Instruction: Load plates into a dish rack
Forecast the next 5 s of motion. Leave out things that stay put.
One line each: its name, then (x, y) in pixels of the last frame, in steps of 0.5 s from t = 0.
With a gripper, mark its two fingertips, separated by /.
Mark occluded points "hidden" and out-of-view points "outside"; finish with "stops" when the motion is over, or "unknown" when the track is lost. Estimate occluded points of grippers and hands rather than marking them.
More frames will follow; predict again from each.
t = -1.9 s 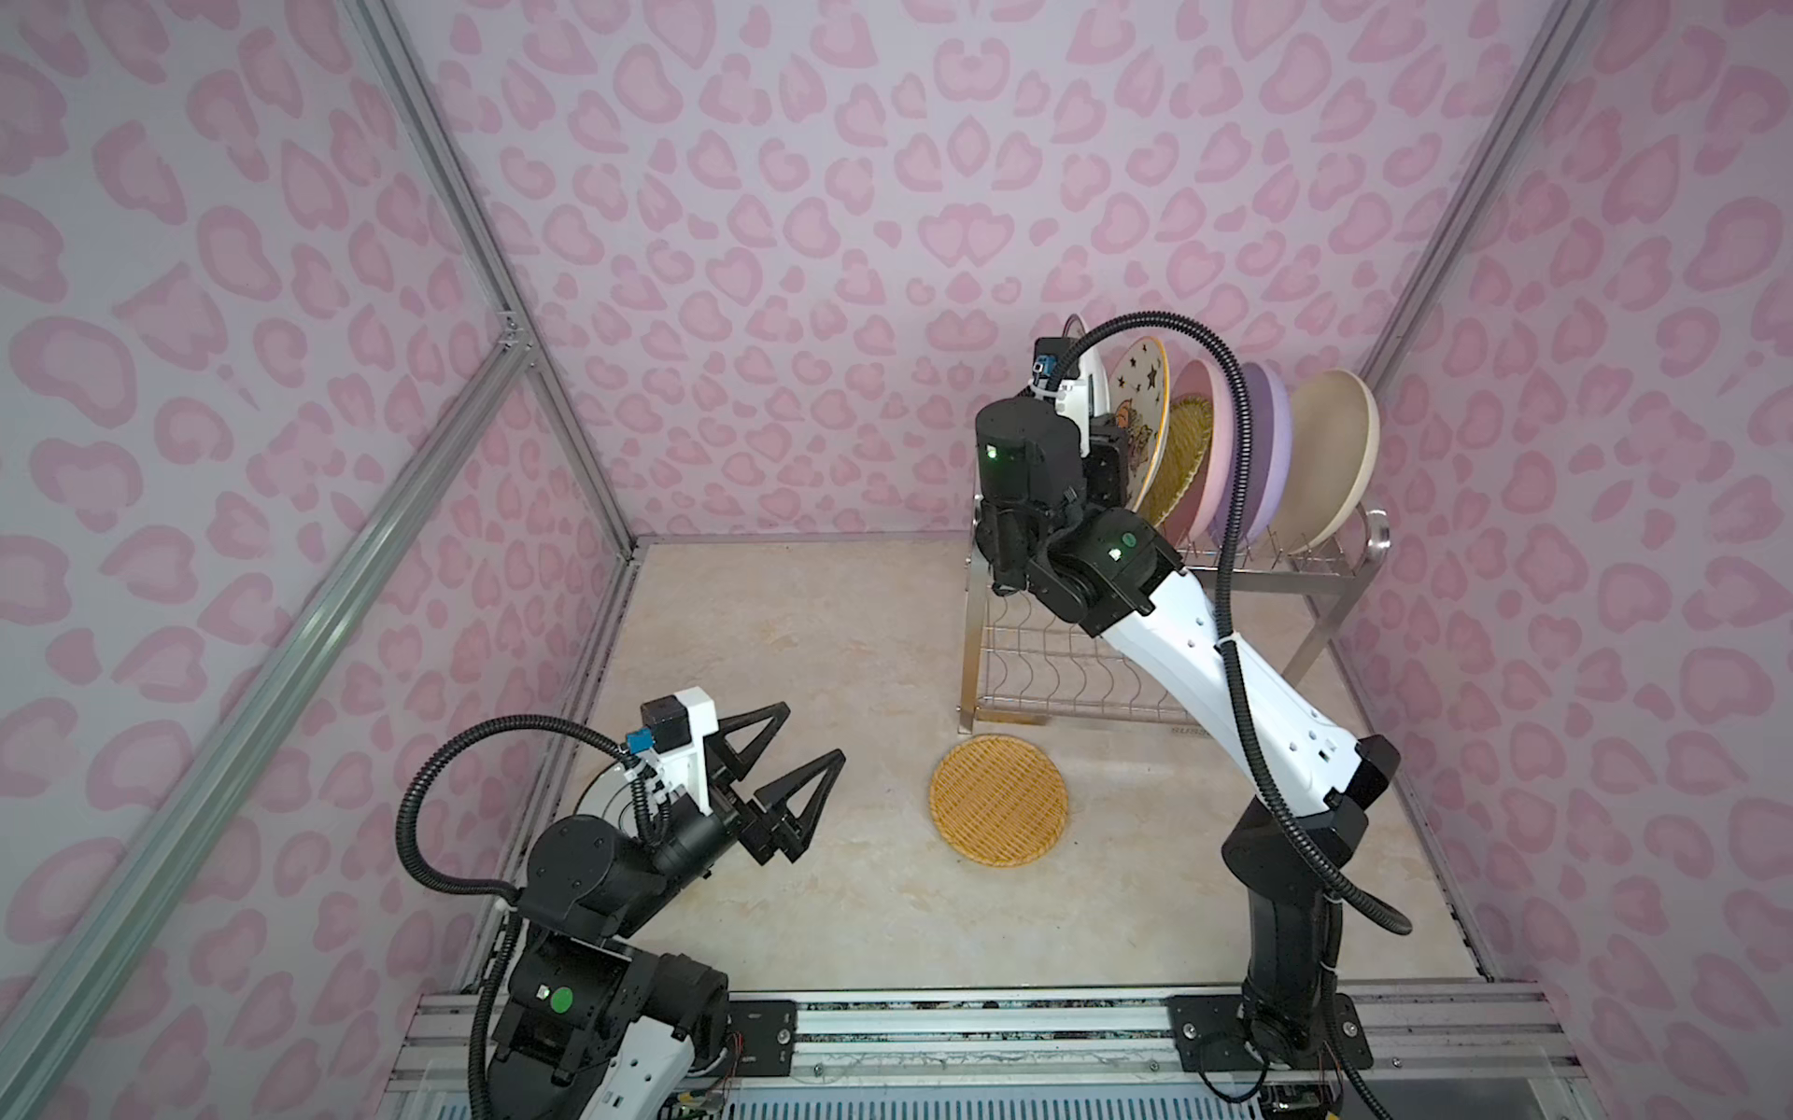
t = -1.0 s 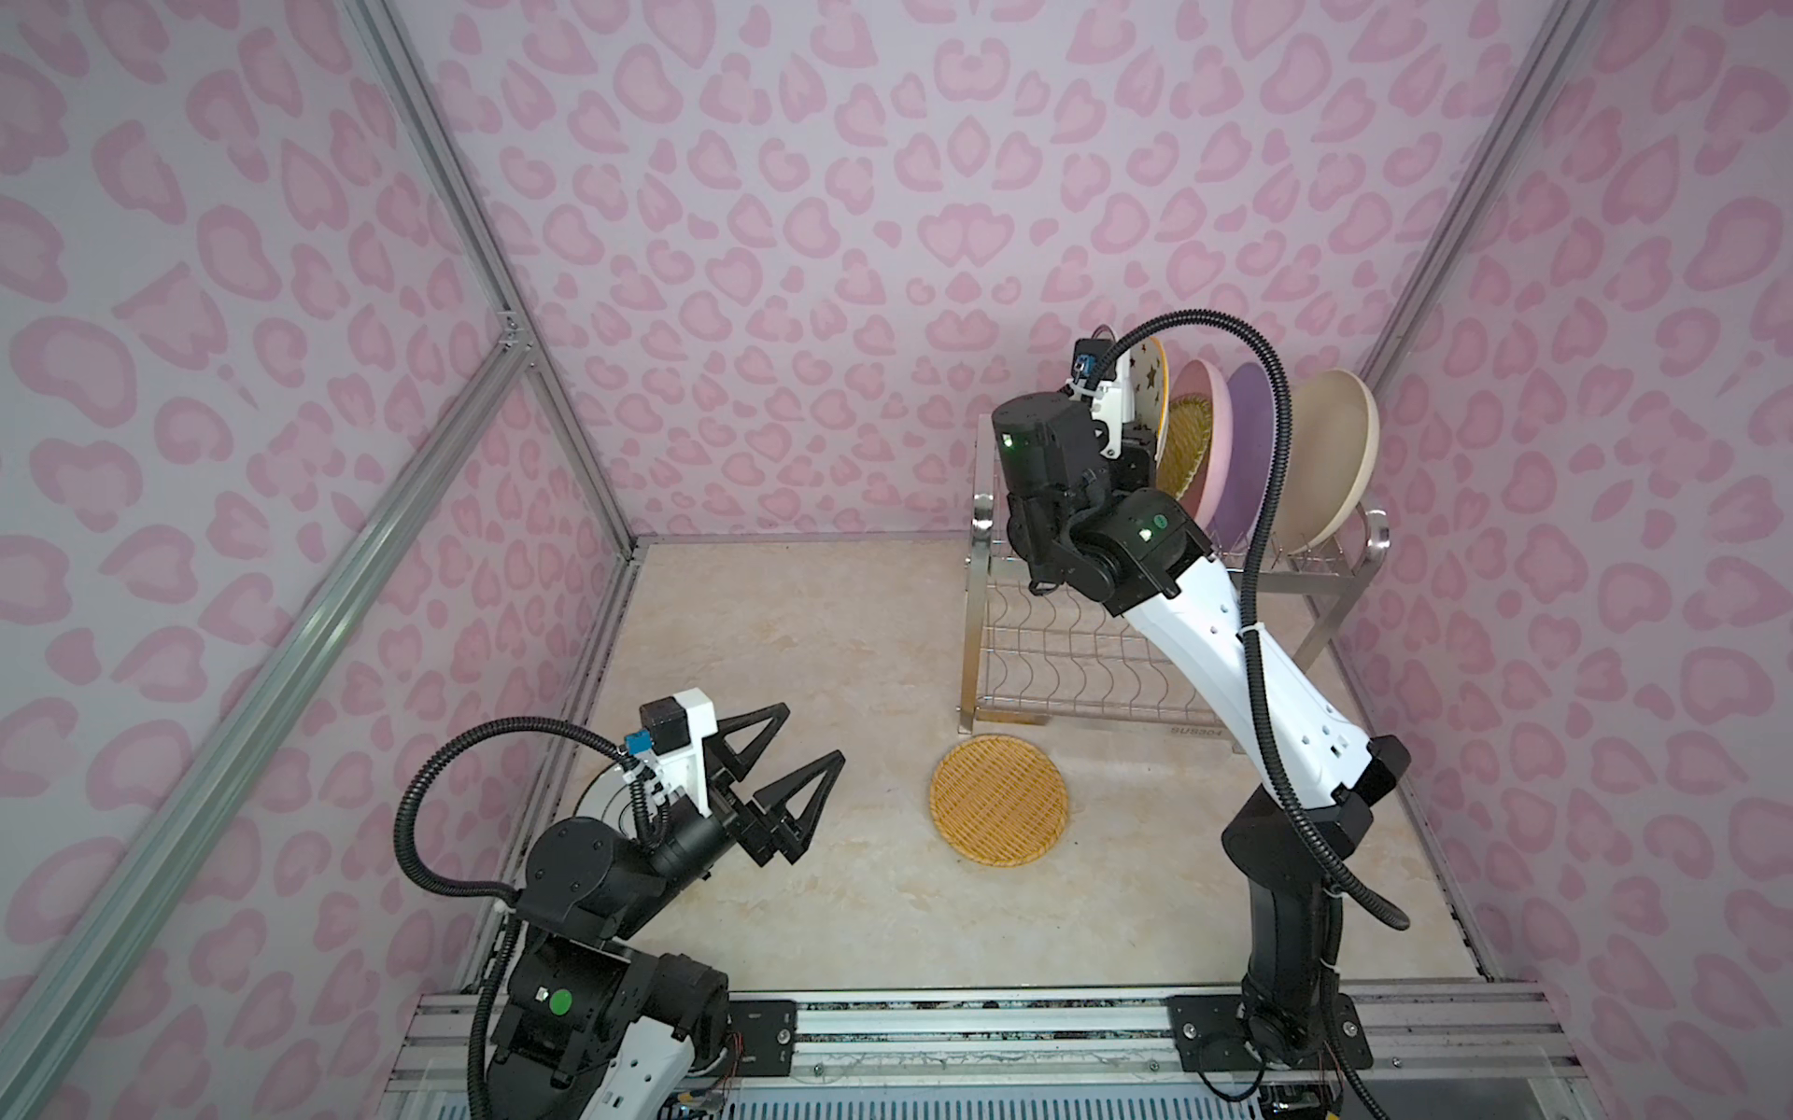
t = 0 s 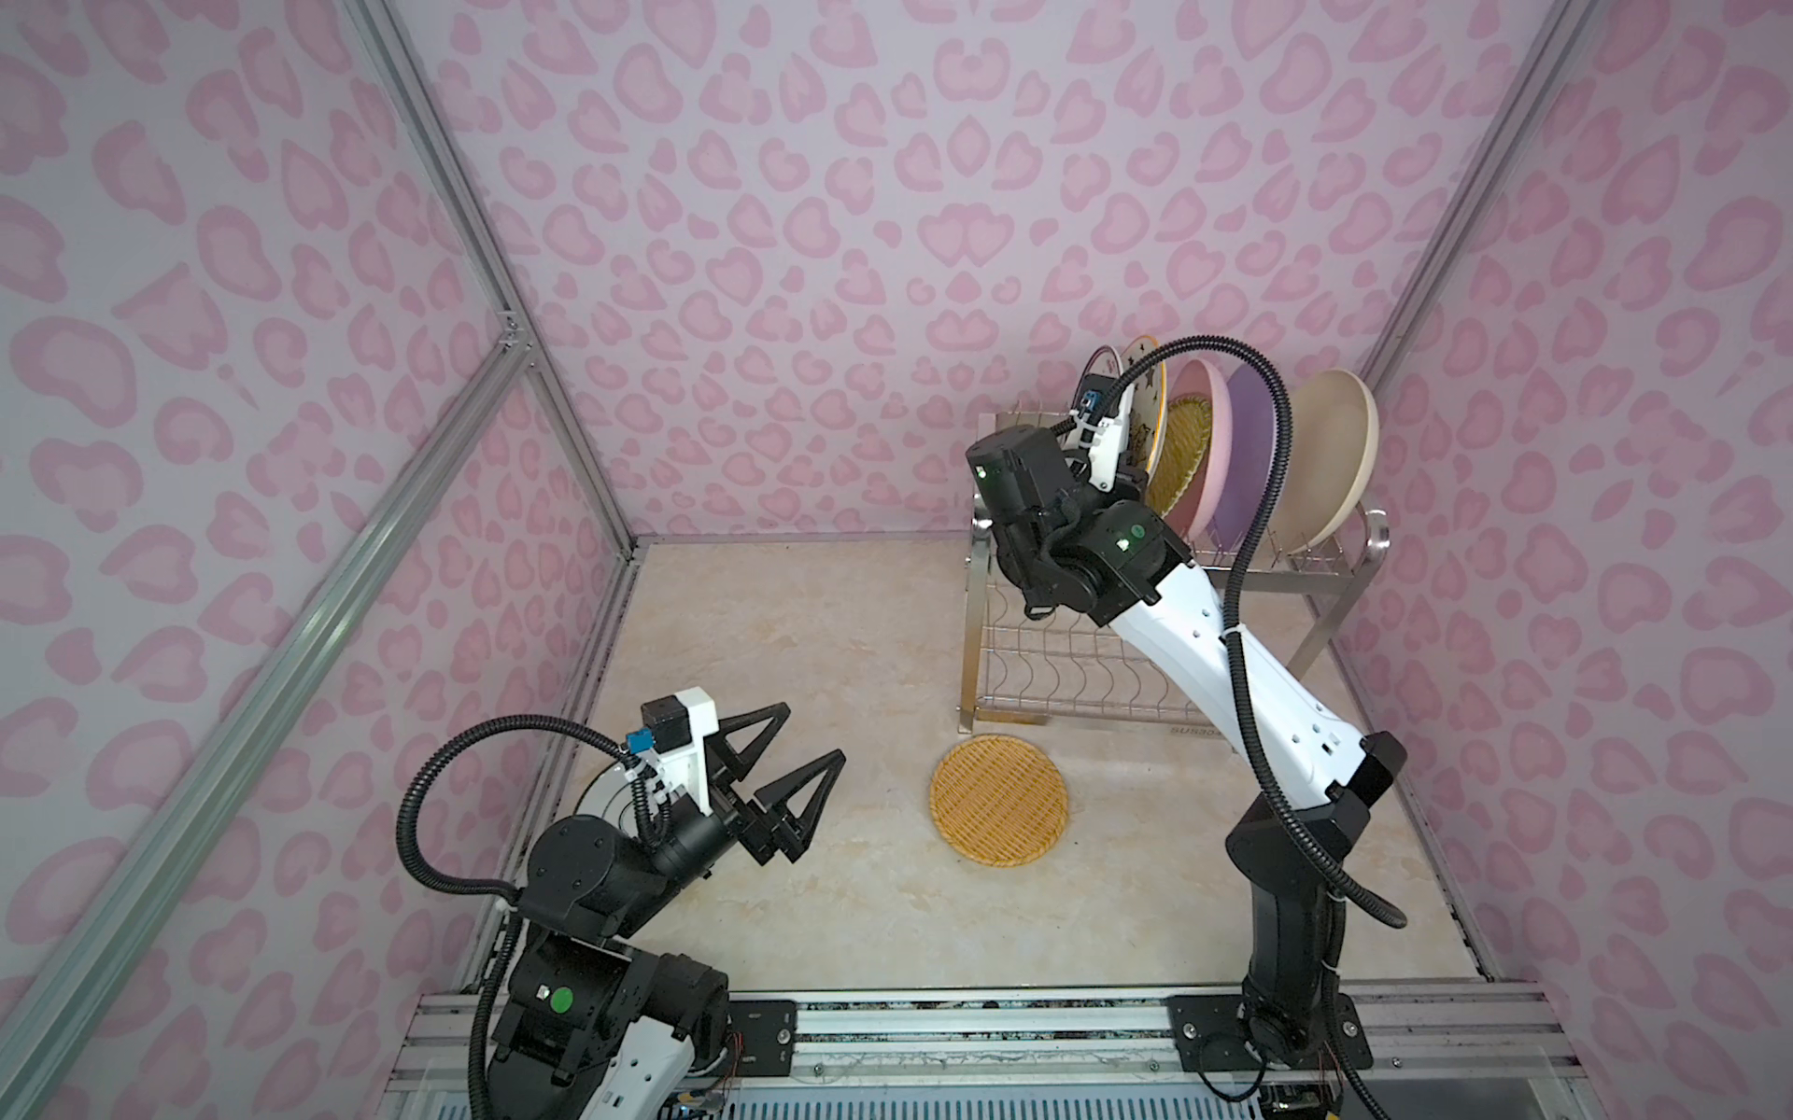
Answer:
white plate with Chinese characters: (653, 818) (653, 818) (653, 818) (653, 818) (653, 818) (653, 818) (653, 818) (653, 818) (654, 806) (655, 792) (655, 778)
robot's left gripper: (788, 707)/(840, 752) (788, 707)/(840, 752) (788, 707)/(840, 752) (788, 705)/(842, 741) (790, 702)/(846, 720) (720, 725)/(780, 694) (644, 837)/(660, 761) (640, 908)/(643, 829) (643, 893)/(643, 826) (642, 871)/(640, 829) (641, 856)/(641, 844)
robot's right gripper: (1122, 457)/(1127, 458) (1087, 475)/(1107, 478) (1049, 465)/(1145, 483) (1058, 457)/(1159, 476) (1064, 446)/(1171, 465) (1020, 507)/(1126, 496) (972, 616)/(1057, 582) (913, 681)/(983, 637) (904, 690)/(973, 648) (911, 702)/(979, 663) (919, 721)/(987, 683)

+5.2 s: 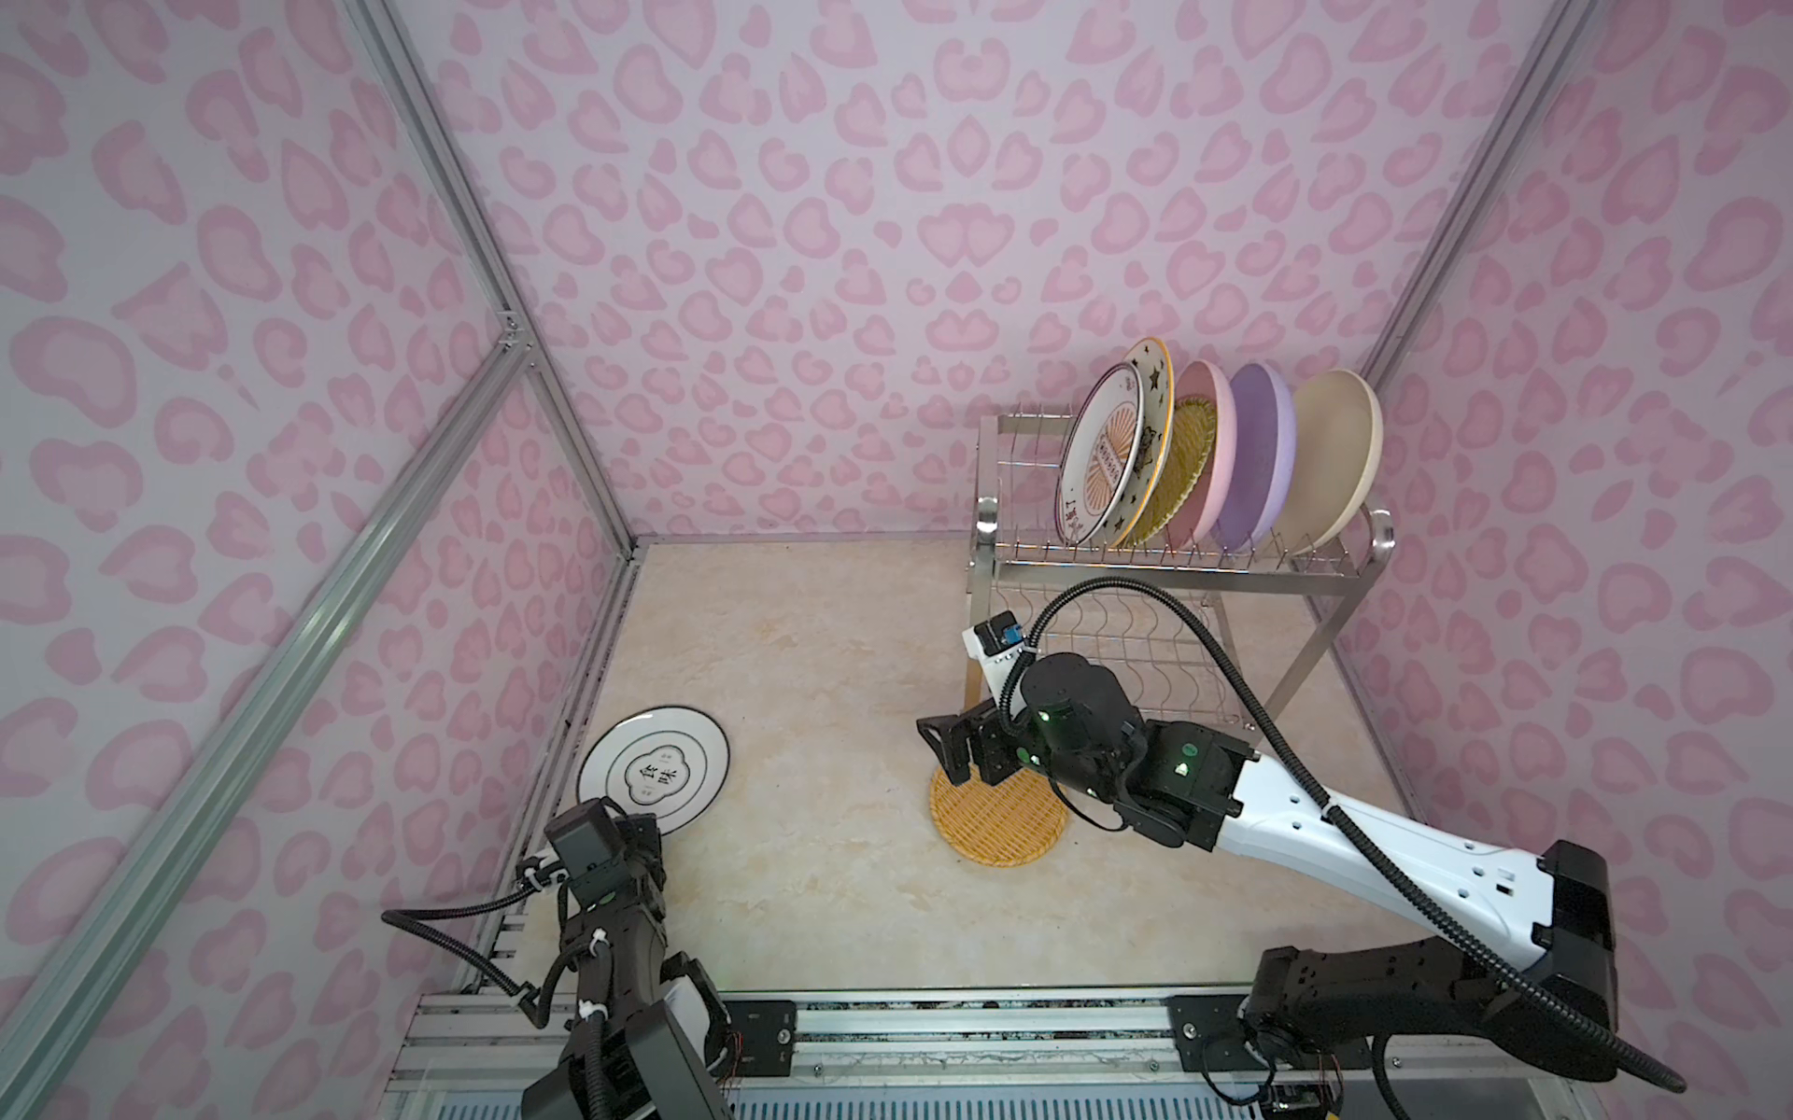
white plate with Chinese characters: (653, 773) (661, 770) (698, 767) (765, 724) (870, 697) (884, 696) (880, 689) (882, 689) (913, 689) (927, 627) (905, 524)
robot's left gripper: (641, 842)/(640, 836) (641, 833)/(641, 827) (660, 820)/(661, 815) (715, 767)/(717, 763) (806, 722)/(808, 721) (814, 718)/(816, 717) (814, 716)/(816, 715) (815, 716)/(817, 714) (795, 695)/(823, 680) (781, 662)/(815, 669) (783, 671)/(825, 684)
robot's right gripper: (921, 724)/(989, 686) (931, 717)/(1001, 681) (945, 708)/(1016, 677) (962, 703)/(1035, 679) (933, 703)/(995, 685) (927, 700)/(958, 691) (942, 683)/(944, 683) (947, 682)/(951, 682) (974, 677)/(977, 677) (994, 621)/(998, 621) (987, 521)/(991, 521)

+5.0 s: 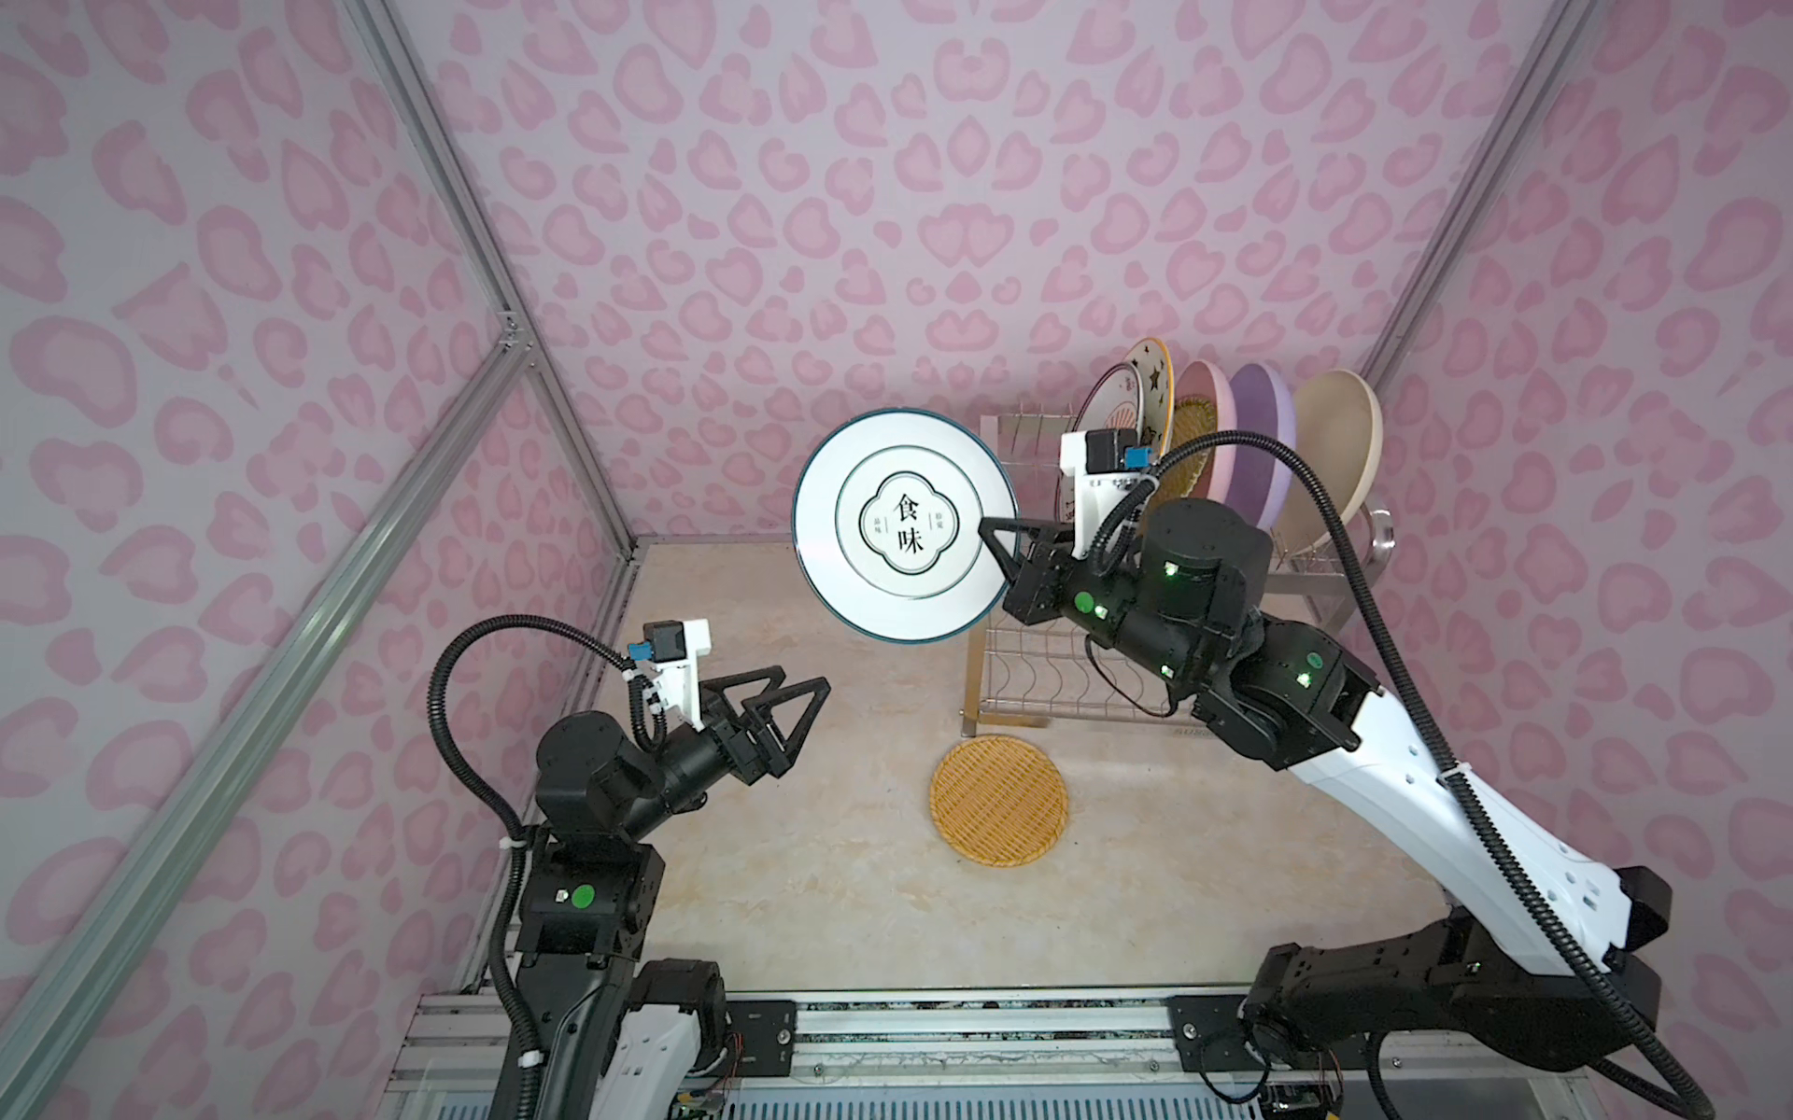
white plate with Chinese characters: (905, 524) (1017, 443) (1103, 391) (1097, 389) (1075, 398) (1070, 414) (1065, 428) (1062, 437) (1065, 445) stops
robot's left gripper: (783, 671)/(825, 684) (772, 715)/(828, 728) (776, 720)/(835, 736) (777, 721)/(836, 737) stops
robot's right gripper: (987, 521)/(991, 520) (1047, 413)/(1052, 414) (1166, 408)/(1173, 409) (1142, 404)/(1148, 405) (1108, 415)/(1114, 416) (1105, 427)/(1111, 427) (1090, 437)/(1095, 438) (1082, 451)/(1088, 452) (1083, 470)/(1088, 472) (1076, 473)/(1101, 480) (1070, 466)/(1109, 476)

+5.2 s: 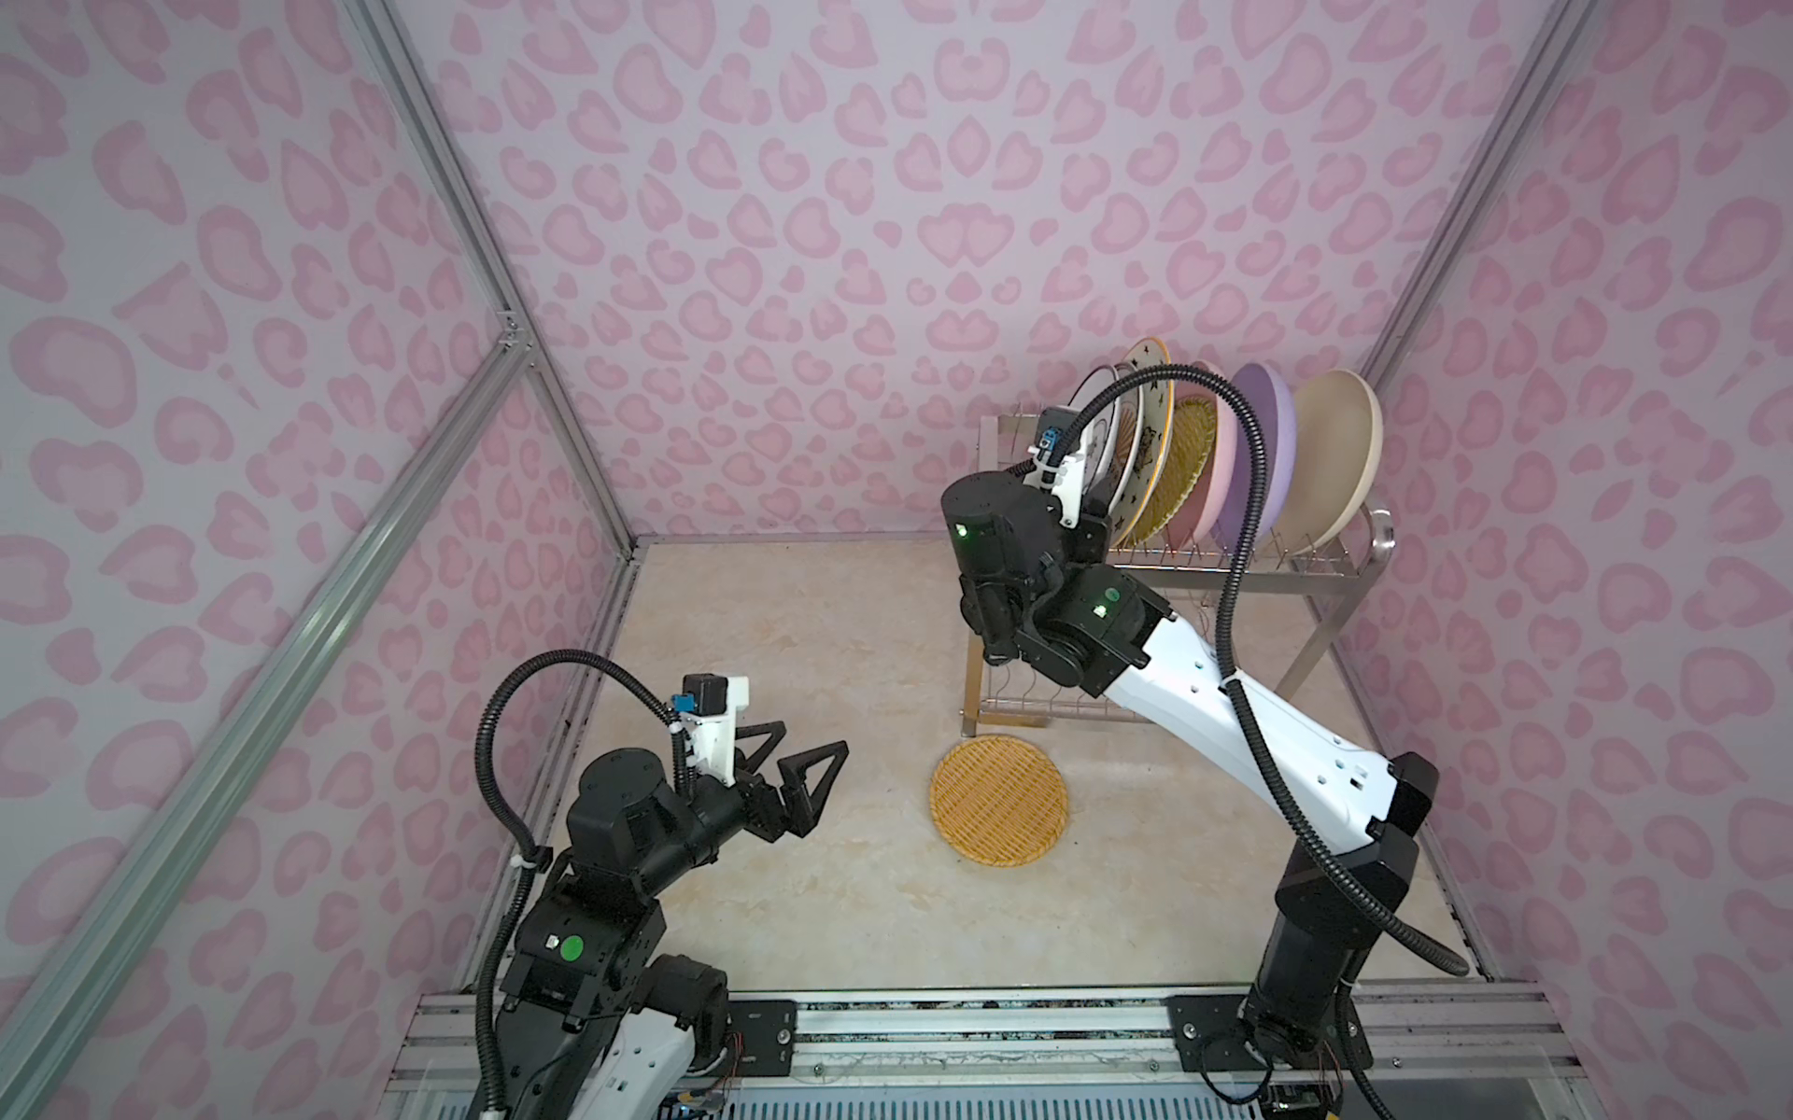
orange woven plate: (997, 798) (997, 798) (997, 798) (997, 798) (997, 798) (997, 798) (998, 796) (993, 774) (991, 753) (1001, 746) (1013, 735)
robot's left gripper: (786, 727)/(845, 747) (788, 728)/(847, 739) (829, 772)/(881, 767) (886, 807)/(943, 793) (918, 808)/(962, 792) (937, 806)/(965, 793) (946, 801)/(949, 799) (939, 779)/(943, 778) (925, 760)/(928, 759) (928, 756)/(931, 755) (946, 738)/(948, 737)
robot's right gripper: (1068, 470)/(1109, 481) (1042, 484)/(1150, 501) (1127, 599)/(1231, 597) (1107, 716)/(1180, 709) (1093, 745)/(1158, 742) (1091, 747)/(1154, 747) (1077, 738)/(1136, 739) (1073, 738)/(1130, 738) (1081, 730)/(1126, 735) (1054, 713)/(1071, 717) (1068, 719)/(1074, 720)

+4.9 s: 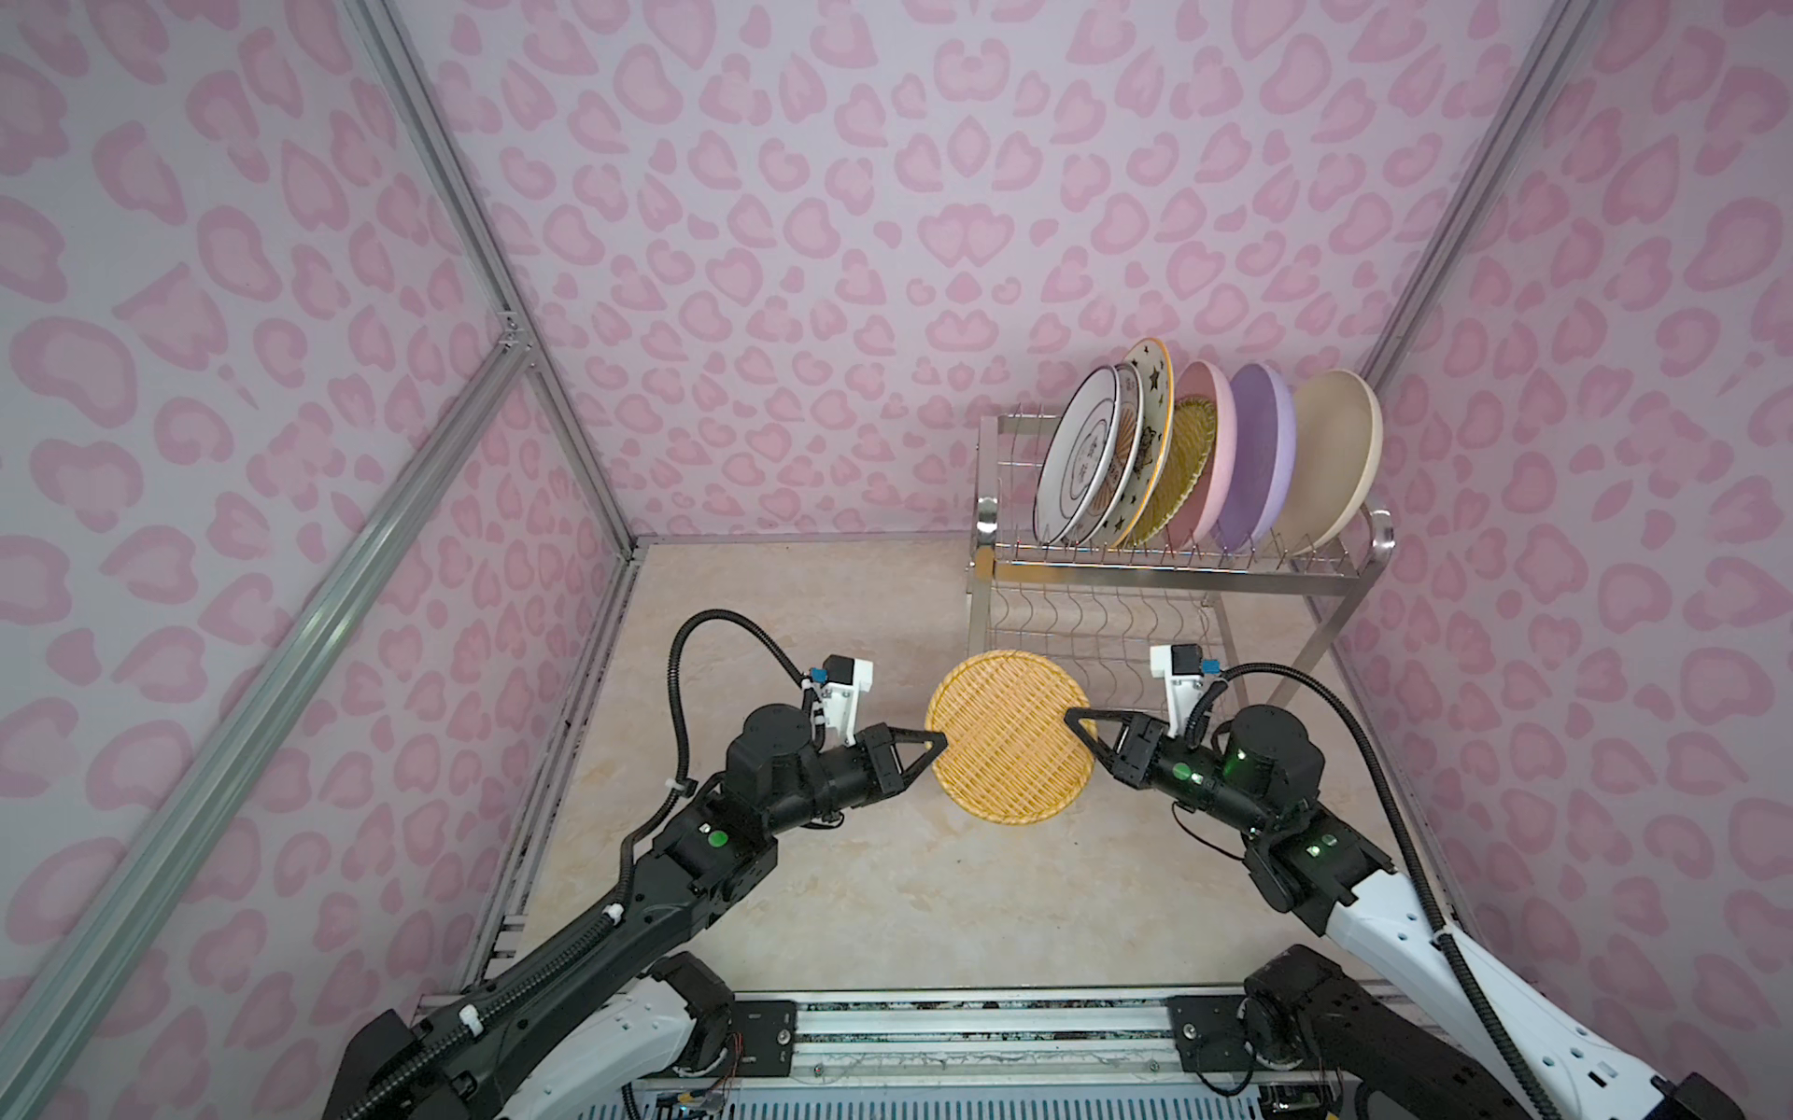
orange woven plate: (1009, 736) (1022, 730) (1032, 707) (1035, 669) (981, 557) (1009, 422) (1053, 393) (1066, 398) (1058, 422) hidden hidden
robot's left gripper: (941, 740)/(944, 739) (951, 736)/(954, 735) (940, 725)/(967, 721) (873, 730)/(908, 745) (805, 727)/(859, 753) (774, 730)/(840, 760) (777, 740)/(841, 779) (775, 749)/(833, 802) stops
robot's right gripper: (1066, 715)/(1073, 716) (1078, 723)/(1080, 723) (1089, 715)/(1091, 716) (1099, 658)/(1101, 658) (1029, 544)/(1032, 544) (1071, 415)/(1077, 416) (1099, 387)/(1107, 389) (1085, 397)/(1092, 399) (1075, 416)/(1081, 417) (1061, 432)/(1068, 433) (1061, 437)/(1067, 439)

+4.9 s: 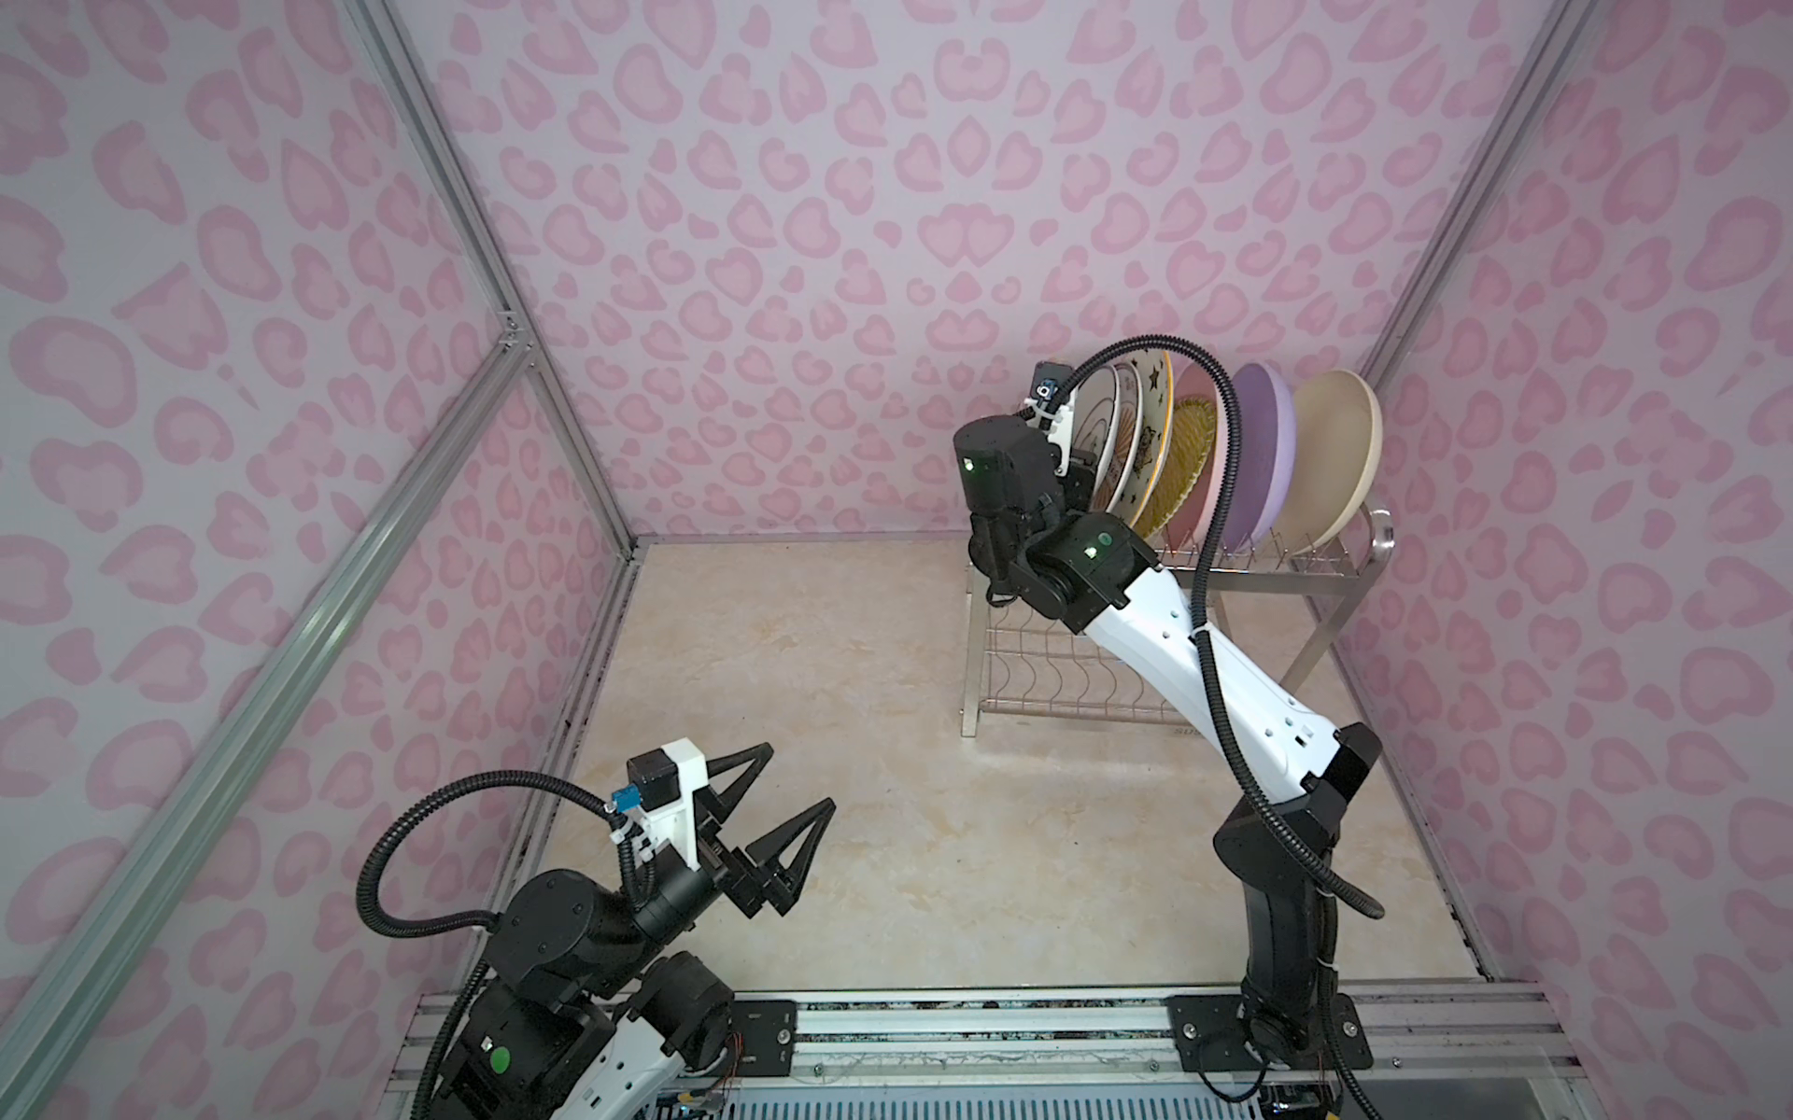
robot's left gripper: (772, 747)/(832, 799) (771, 746)/(831, 799) (770, 745)/(830, 796) (772, 744)/(832, 795) (771, 744)/(832, 794) (774, 743)/(834, 793) (772, 736)/(835, 767) (715, 741)/(791, 720) (635, 747)/(709, 709) (644, 726)/(715, 697) (651, 709)/(723, 687)
robot's right gripper: (1060, 437)/(1066, 438) (1056, 439)/(1067, 441) (1052, 440)/(1075, 443) (1045, 428)/(1095, 437) (1048, 424)/(1103, 435) (1031, 416)/(1145, 424) (1096, 577)/(1195, 560) (1131, 683)/(1210, 682) (1143, 687)/(1218, 692) (1175, 667)/(1252, 679) (1182, 670)/(1257, 681)

